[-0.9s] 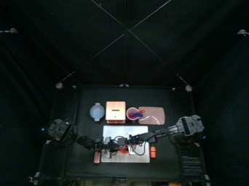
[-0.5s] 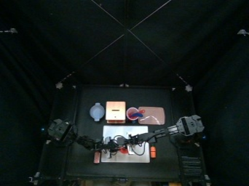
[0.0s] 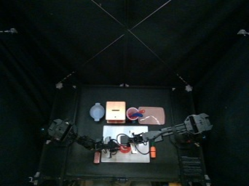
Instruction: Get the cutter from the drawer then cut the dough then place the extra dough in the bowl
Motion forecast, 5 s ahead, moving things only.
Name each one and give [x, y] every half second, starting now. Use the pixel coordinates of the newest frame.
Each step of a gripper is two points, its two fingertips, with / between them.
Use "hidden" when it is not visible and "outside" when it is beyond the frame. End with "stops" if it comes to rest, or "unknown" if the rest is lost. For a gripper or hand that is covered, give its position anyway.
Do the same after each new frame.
red dough ring: [125, 148] [125, 146] [125, 145] [125, 144] [125, 144] [125, 144] [125, 143] [124, 142] [119, 134] [98, 109] [98, 112]
small round dough cutter: [127, 145] [132, 143] [137, 140] [140, 138] stops
robot's left gripper: [120, 143]/[120, 150] [120, 140]/[120, 147] [120, 135]/[120, 142] [123, 132]/[123, 141] [127, 133]/[126, 141] [126, 133]/[125, 140] [125, 136]/[125, 141] [126, 136]/[125, 141] [119, 130]/[119, 136] [97, 107]/[99, 112] [97, 107]/[99, 112]
robot's right gripper: [125, 147]/[125, 144] [137, 143]/[137, 140] [139, 140]/[139, 134] [139, 141]/[138, 133] stops

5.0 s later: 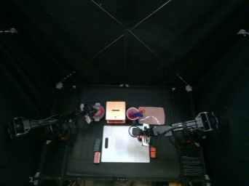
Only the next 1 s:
robot's left gripper: [97, 107]/[99, 112] [95, 107]/[99, 113] [93, 104]/[98, 109]

